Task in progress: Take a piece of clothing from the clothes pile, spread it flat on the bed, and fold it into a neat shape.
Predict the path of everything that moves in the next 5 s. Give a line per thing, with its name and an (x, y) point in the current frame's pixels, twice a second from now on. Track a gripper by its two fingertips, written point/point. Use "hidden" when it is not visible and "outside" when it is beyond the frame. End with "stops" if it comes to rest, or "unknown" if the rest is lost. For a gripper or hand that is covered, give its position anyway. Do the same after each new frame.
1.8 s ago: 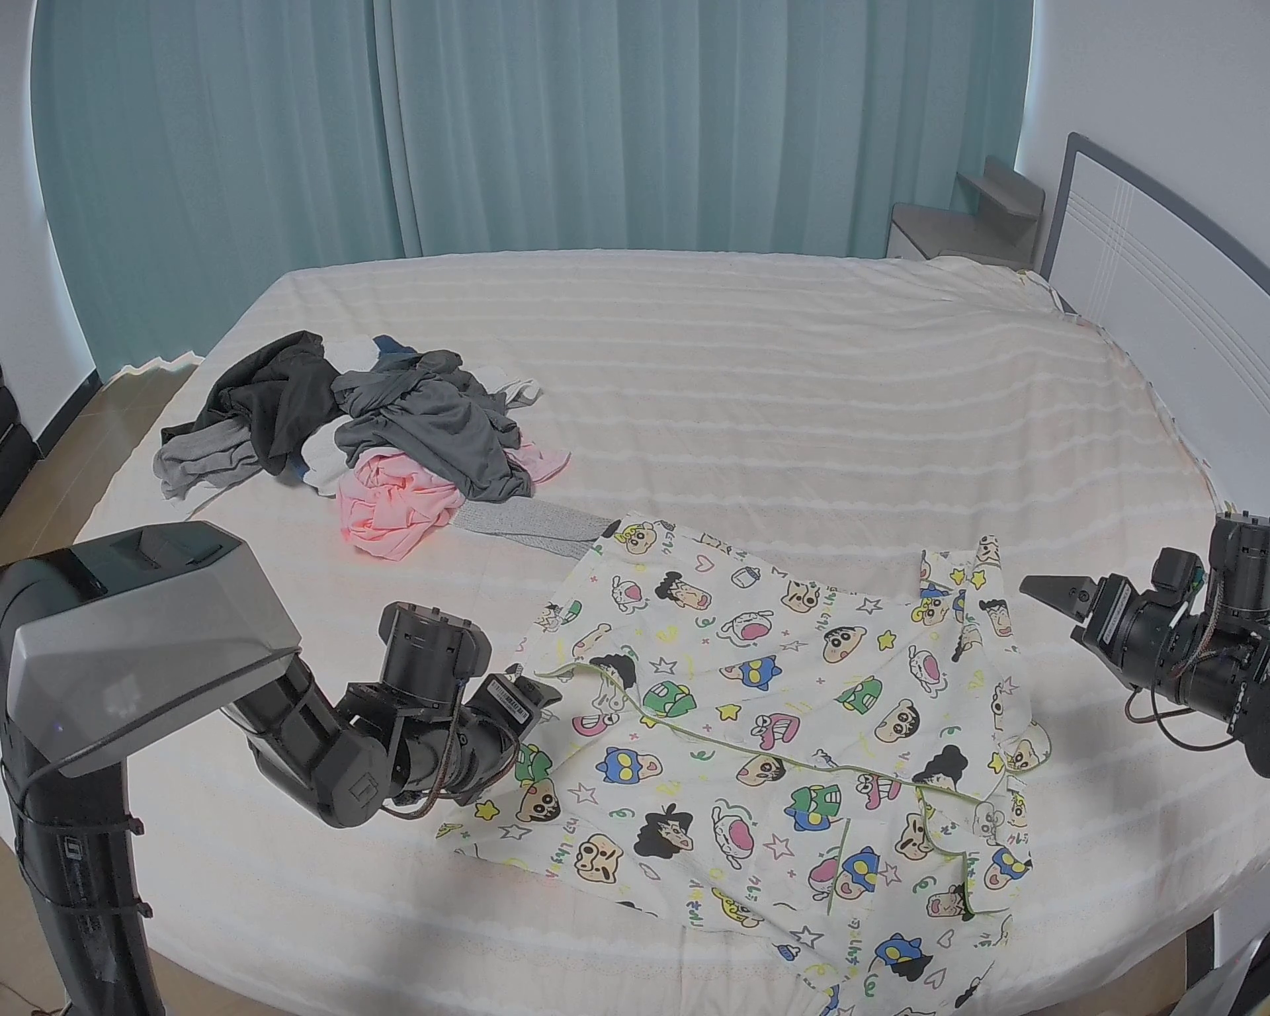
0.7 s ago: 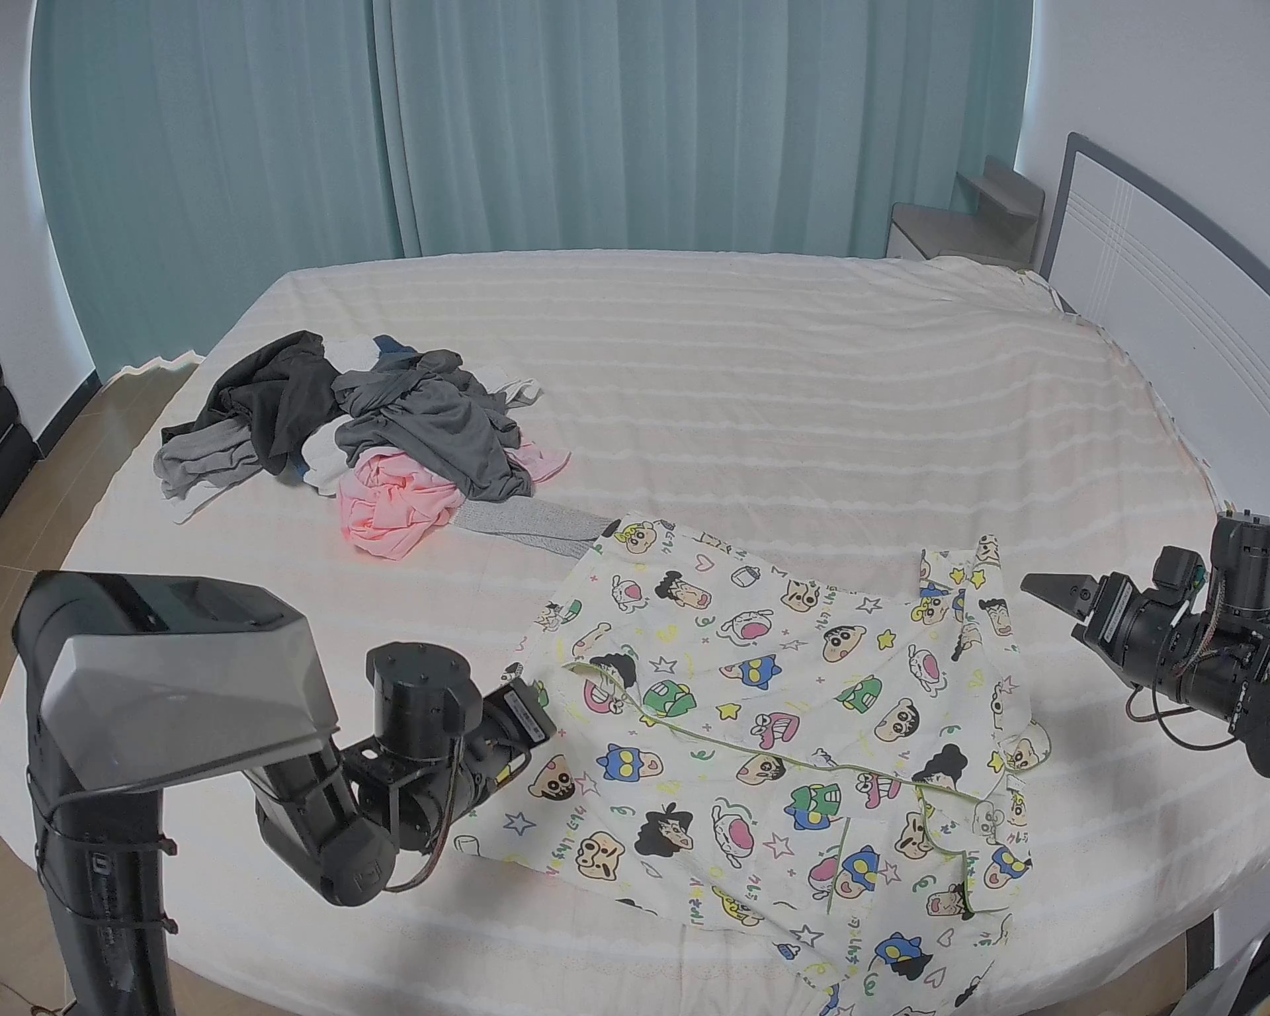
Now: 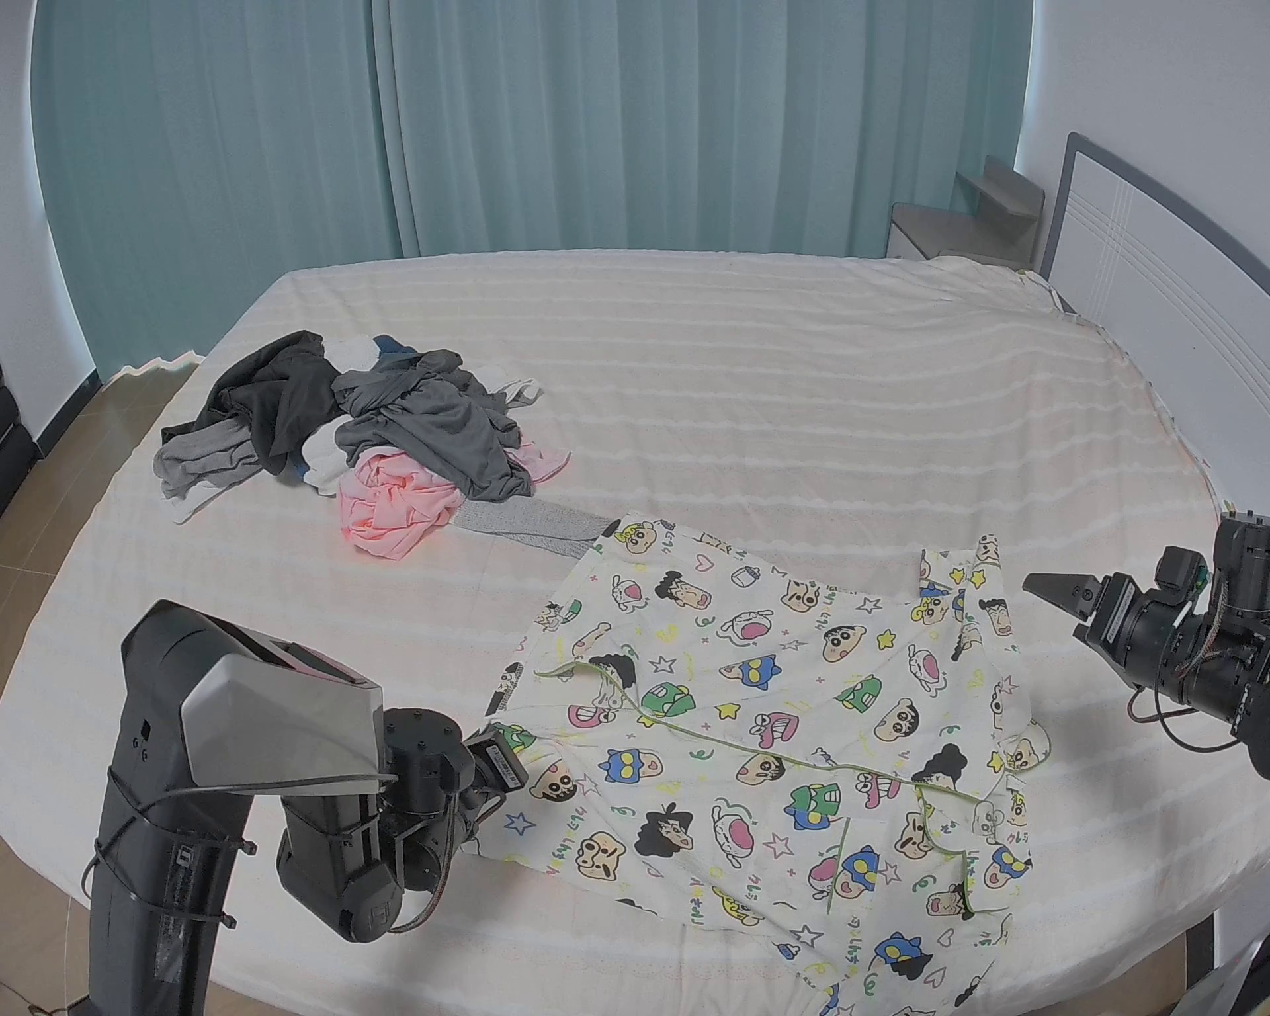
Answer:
robot's left gripper: (485, 727)/(488, 725) (472, 706)/(476, 705) (486, 728)/(492, 726) (430, 711)/(510, 683) (461, 672)/(541, 642) (492, 652)/(579, 677) (503, 649)/(584, 694) (526, 653)/(574, 680) (521, 651)/(525, 653) (520, 663)/(523, 665) (490, 631)/(570, 676)

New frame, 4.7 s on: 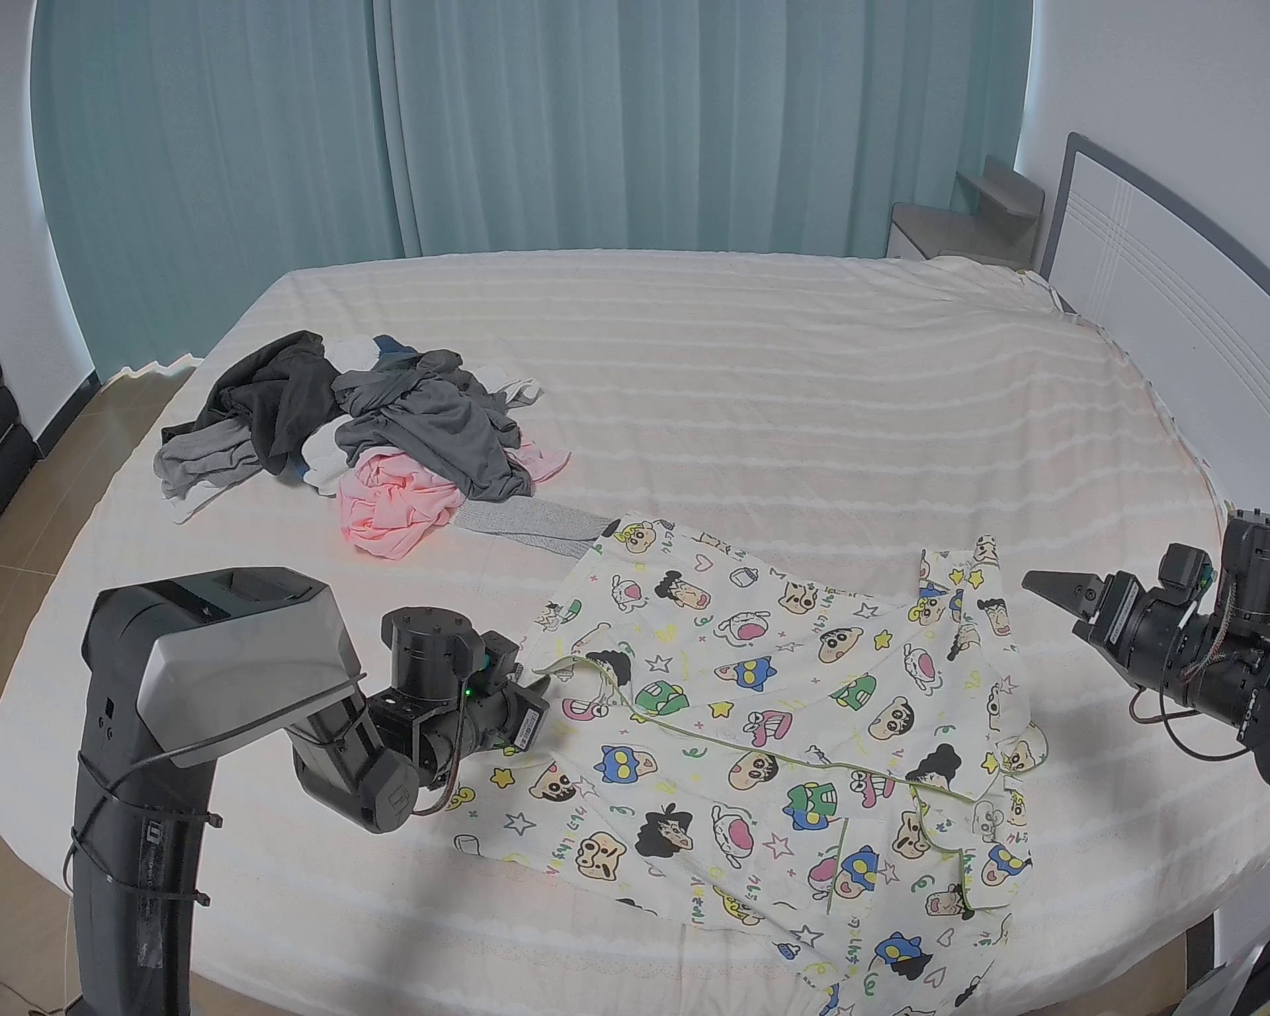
robot's left gripper: (505, 654)/(538, 673) (496, 624)/(577, 669) (544, 625)/(592, 652) (542, 640)/(546, 642) (530, 645)/(533, 647) (482, 639)/(561, 681) (405, 611)/(495, 634) (415, 758)/(506, 751) (442, 889)/(527, 857) (454, 865)/(535, 829) (460, 840)/(538, 800)
robot's right gripper: (1029, 567)/(1077, 615) (1028, 568)/(1076, 616) (1026, 570)/(1073, 618) (1026, 572)/(1073, 620) (1026, 572)/(1074, 620) (1034, 590)/(1081, 636) (1042, 624)/(1088, 668) (1045, 651)/(1090, 692) (1039, 688)/(1084, 726) (1039, 692)/(1084, 730) (1038, 701)/(1083, 738)

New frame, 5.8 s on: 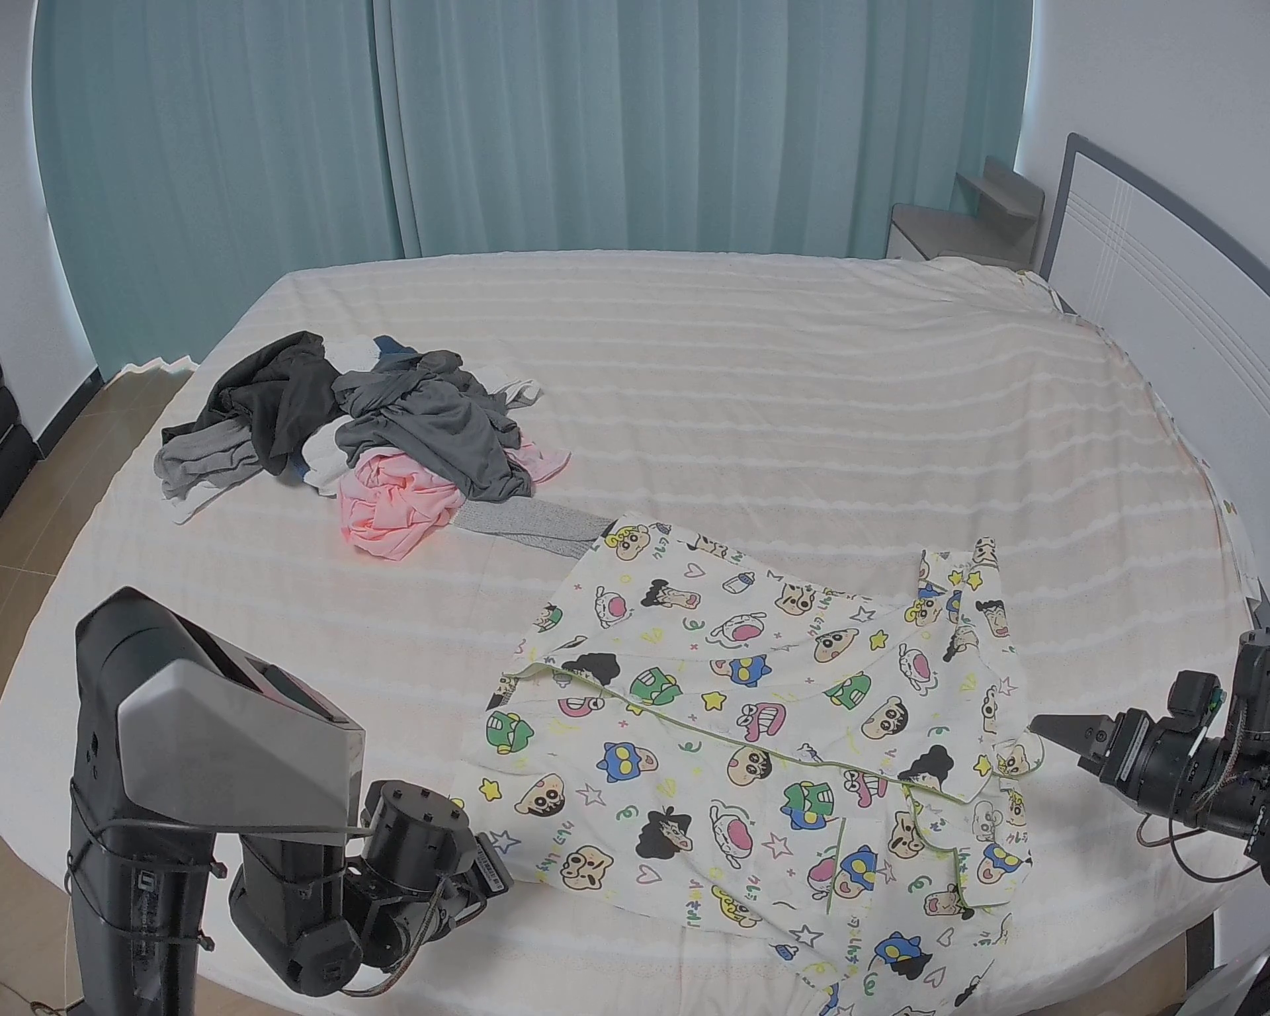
cartoon print pajama shirt: (770, 748) (764, 763) (758, 778) (756, 784) (760, 780) (758, 781) (756, 784) (756, 784) (756, 784) (754, 782) (746, 776)
robot's left gripper: (477, 852)/(480, 850) (453, 907)/(457, 906) (441, 934)/(445, 933) (431, 941)/(441, 939) (397, 902)/(486, 879) (403, 784)/(489, 754) (440, 628)/(522, 584) (492, 625)/(570, 605) (525, 634)/(599, 615) (561, 634)/(581, 628) (540, 622)/(543, 621)
robot's right gripper: (1037, 711)/(1083, 748) (1038, 715)/(1083, 751) (1044, 711)/(1088, 748) (1045, 711)/(1090, 749) (1043, 698)/(1087, 735) (1041, 683)/(1085, 722) (1040, 684)/(1086, 723) (1039, 706)/(1087, 741) stops

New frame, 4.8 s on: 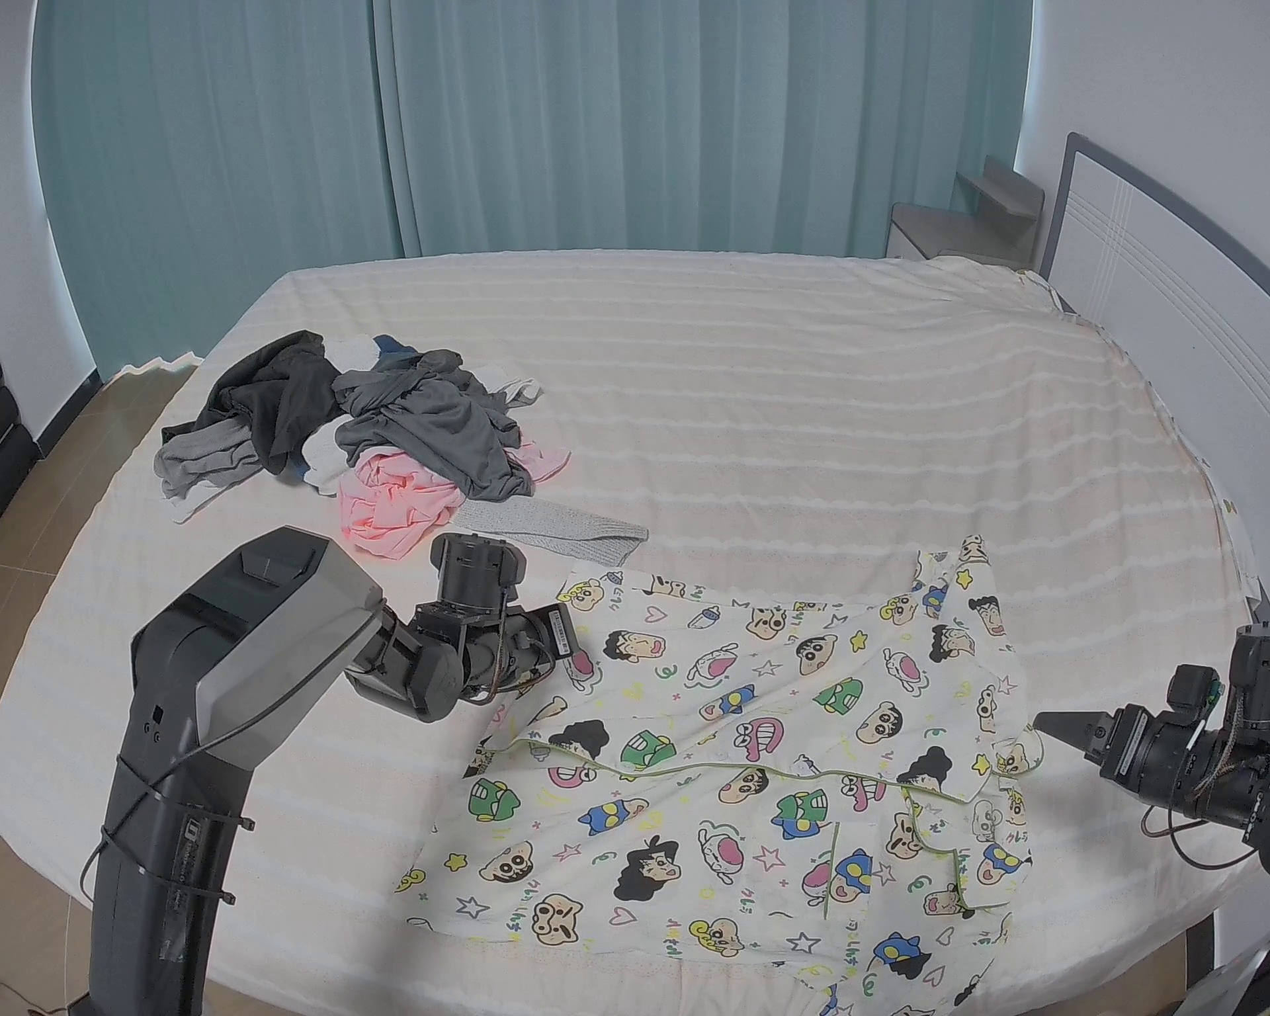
cartoon print pajama shirt: (752, 780) (736, 770) (731, 768) (723, 766) stops
robot's left gripper: (553, 625)/(557, 624) (517, 596)/(521, 595) (496, 585)/(500, 584) (483, 580)/(486, 578) (467, 570)/(470, 568) (448, 558)/(451, 556) (440, 553)/(443, 551) (414, 568)/(460, 541) (393, 604)/(459, 568) (406, 693)/(476, 665) (427, 759)/(500, 737)

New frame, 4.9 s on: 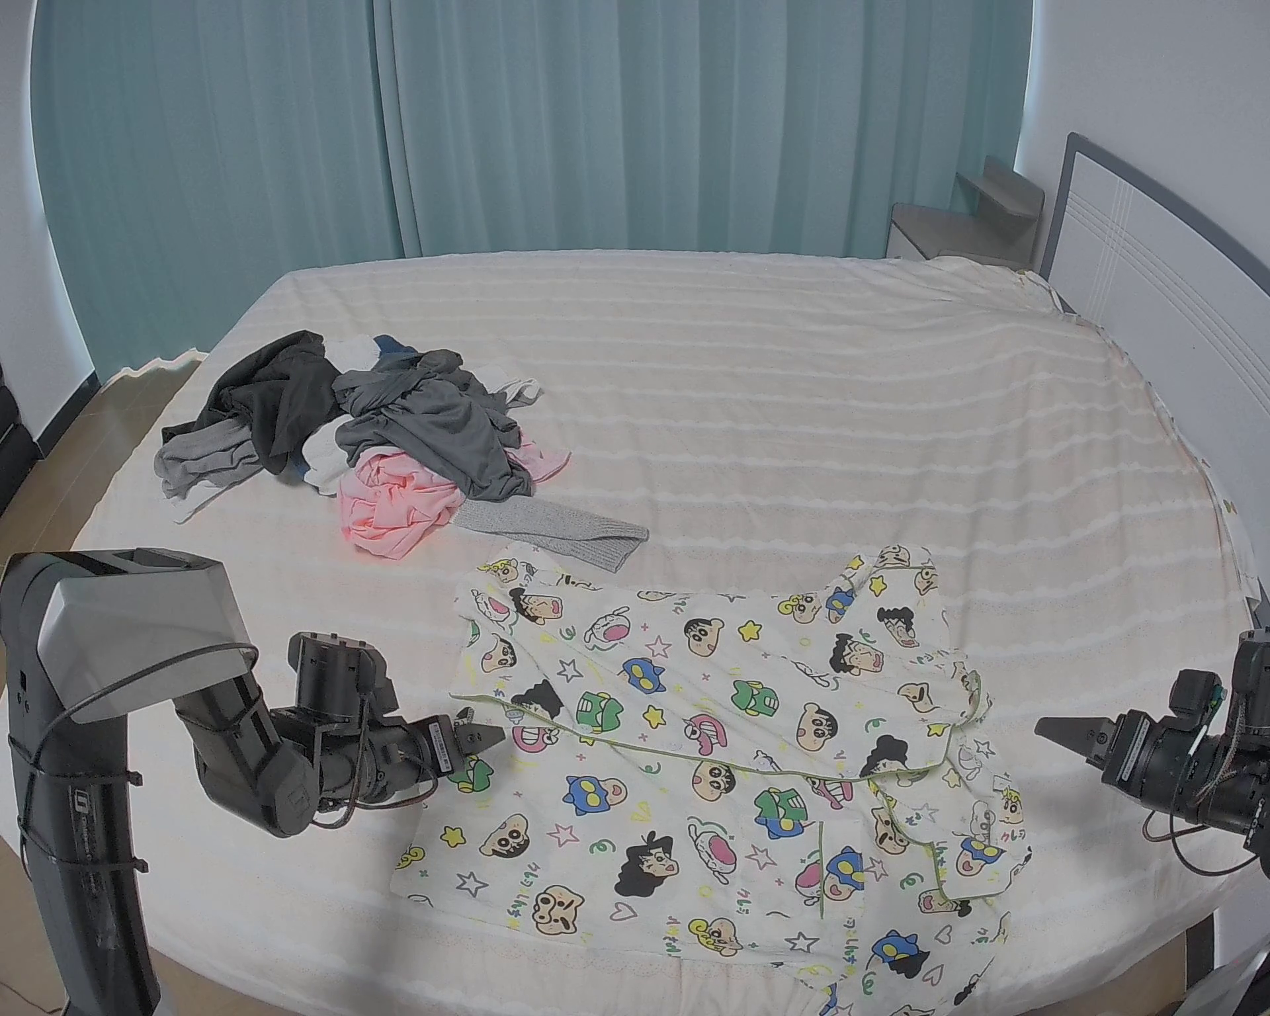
cartoon print pajama shirt: (714, 766) (714, 766) (714, 766) (714, 766) (714, 766) (714, 766) (714, 766) (716, 754) (722, 703) (722, 656) (722, 646)
robot's left gripper: (424, 752)/(497, 730) (434, 745)/(502, 714) (429, 760)/(496, 727) (446, 752)/(486, 731) (454, 736)/(458, 734) (444, 739)/(451, 735) (397, 768)/(463, 734) (371, 818)/(433, 773) (402, 858)/(467, 813) (429, 828)/(486, 773) (454, 780)/(502, 717)
robot's right gripper: (1042, 714)/(1091, 745) (1043, 715)/(1092, 745) (1043, 718)/(1092, 749) (1043, 718)/(1092, 748) (1045, 718)/(1093, 748) (1048, 716)/(1096, 747) (1048, 727)/(1096, 756) (1048, 739)/(1096, 766) (1041, 753)/(1092, 776) (1015, 765)/(1071, 783) (1002, 774)/(1059, 790)

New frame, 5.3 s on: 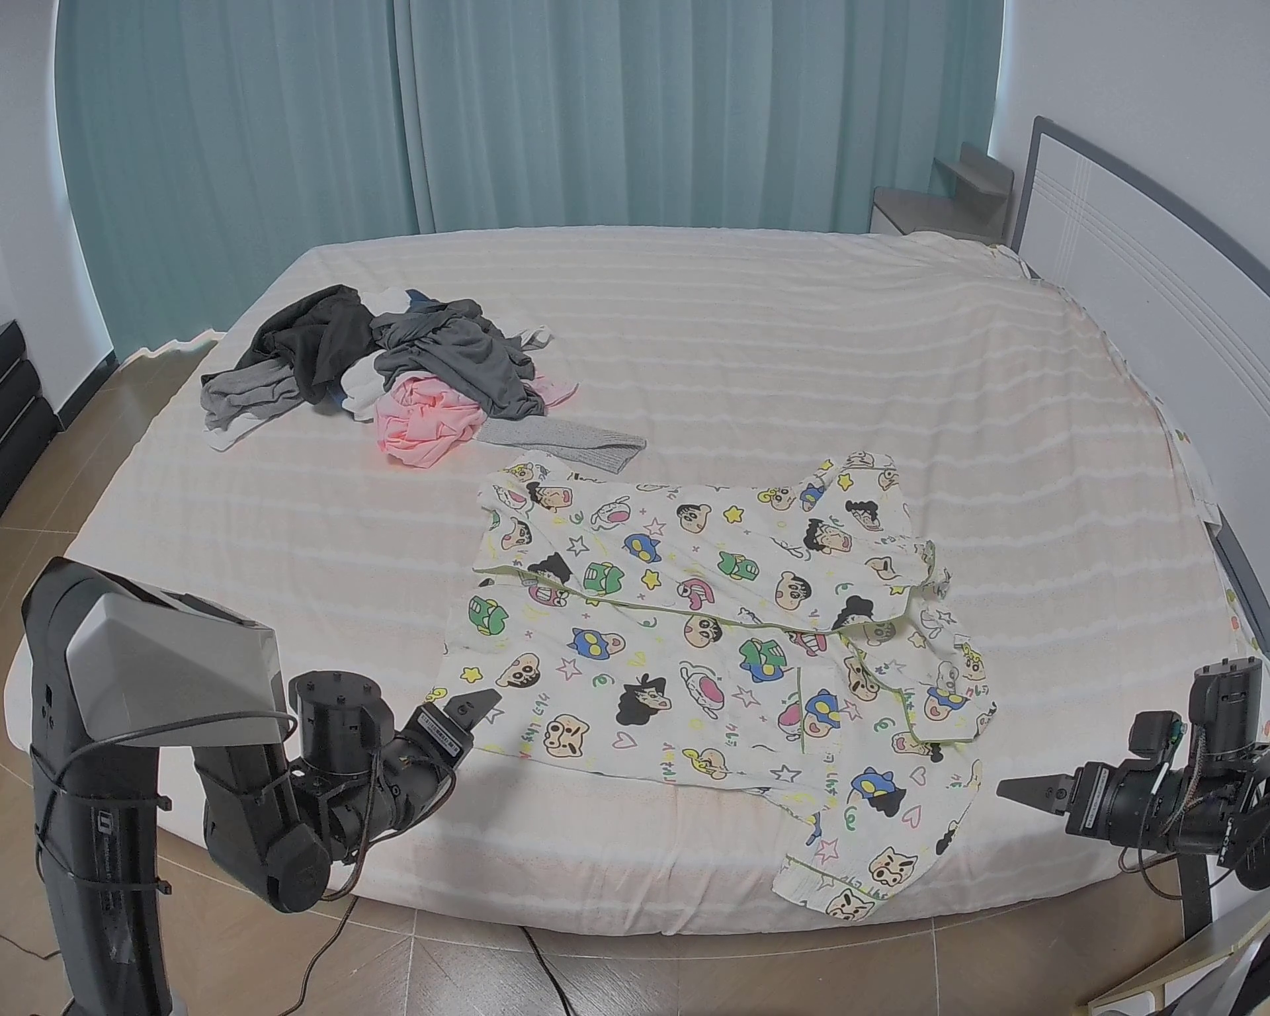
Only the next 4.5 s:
robot's left gripper: (446, 758)/(491, 694) (444, 742)/(490, 677) (454, 732)/(506, 672) (471, 698)/(474, 695) (442, 730)/(444, 727) (437, 735)/(440, 732) (430, 744)/(432, 741) (431, 745)/(433, 742) (432, 742)/(434, 739) (434, 753)/(437, 750)
robot's right gripper: (1002, 776)/(1059, 791) (1002, 777)/(1059, 792) (1006, 762)/(1062, 777) (982, 812)/(1043, 817) (923, 843)/(987, 830) (892, 844)/(953, 831) (870, 845)/(927, 829) (869, 869)/(927, 850) (856, 853)/(915, 834) (900, 849)/(903, 848)

